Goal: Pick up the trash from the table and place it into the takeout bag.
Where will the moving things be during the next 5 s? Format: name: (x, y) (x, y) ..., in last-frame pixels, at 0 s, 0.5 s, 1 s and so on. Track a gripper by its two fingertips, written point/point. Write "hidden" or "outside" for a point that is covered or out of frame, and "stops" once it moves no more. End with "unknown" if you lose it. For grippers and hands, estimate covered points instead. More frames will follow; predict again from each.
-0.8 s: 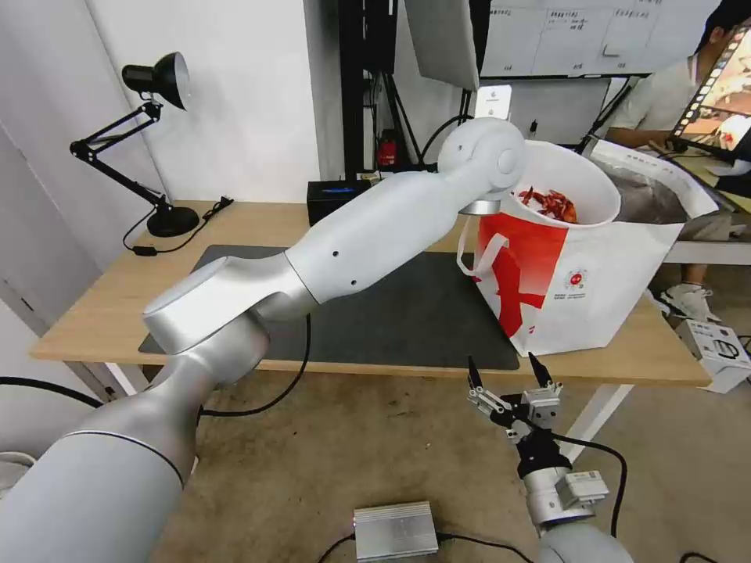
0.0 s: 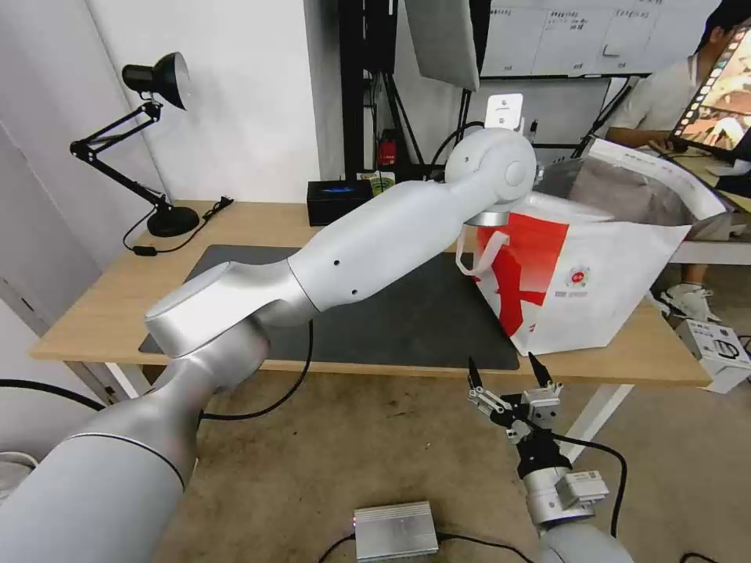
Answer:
robot's left gripper: (492, 171)/(534, 171) (484, 175)/(543, 174) (477, 169)/(535, 170) (443, 164)/(495, 173) (374, 195)/(421, 209) (314, 227)/(360, 238) (273, 277)/(321, 285) (245, 316)/(297, 323) (237, 338)/(290, 345) (231, 347)/(284, 352) (225, 348)/(279, 355)

